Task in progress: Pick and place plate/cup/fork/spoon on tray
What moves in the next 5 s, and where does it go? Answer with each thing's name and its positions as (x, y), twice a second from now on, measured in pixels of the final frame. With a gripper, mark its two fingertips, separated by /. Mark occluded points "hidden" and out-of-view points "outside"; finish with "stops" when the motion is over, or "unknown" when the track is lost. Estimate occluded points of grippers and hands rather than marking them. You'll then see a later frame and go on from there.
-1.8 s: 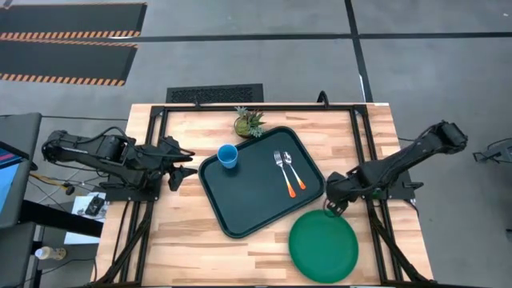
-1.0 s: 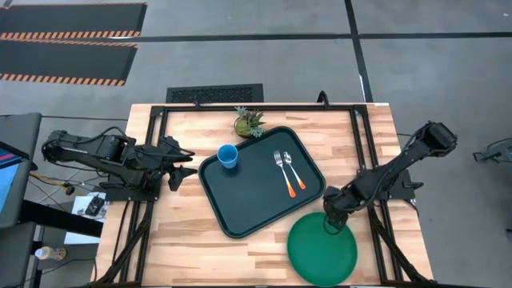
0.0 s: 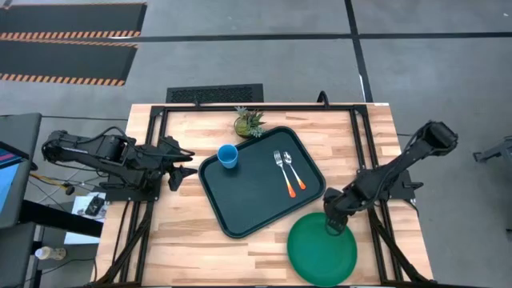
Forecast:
green plate: (322, 249) (322, 248) (304, 235) (265, 197) (252, 195) (251, 196) (249, 196) (247, 197) stops
robot's left gripper: (193, 159)/(197, 170) (192, 159)/(197, 170) (192, 158)/(197, 169) (192, 159)/(197, 169) (192, 160)/(197, 170) (192, 159)/(197, 170) (192, 159)/(197, 170) (192, 159)/(197, 170) (192, 155)/(197, 165) (196, 154)/(198, 167) (177, 151)/(174, 165)
robot's right gripper: (335, 222)/(340, 213) (337, 219)/(338, 218) (320, 207)/(320, 207) (281, 166)/(281, 166) (268, 173)/(268, 173) (267, 173)/(267, 173) (266, 175)/(267, 174) (264, 178)/(266, 175) (264, 165)/(267, 160) (300, 157)/(298, 149) (327, 154)/(324, 147)

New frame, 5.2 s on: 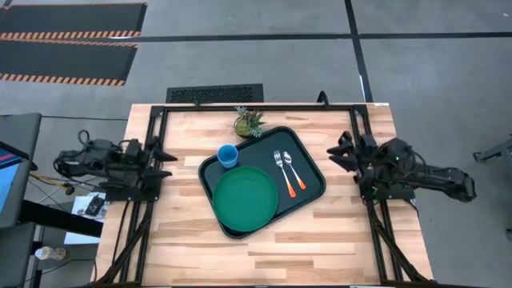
robot's left gripper: (177, 159)/(172, 172) (195, 172)/(192, 184) (200, 173)/(197, 186) (200, 172)/(198, 185) stops
robot's right gripper: (330, 156)/(327, 149) (325, 168)/(322, 161) (320, 170)/(319, 163) (316, 171)/(316, 164) (315, 173)/(315, 166) (320, 166)/(320, 158) (318, 169)/(318, 161) (318, 163)/(318, 156) (319, 153)/(321, 146) stops

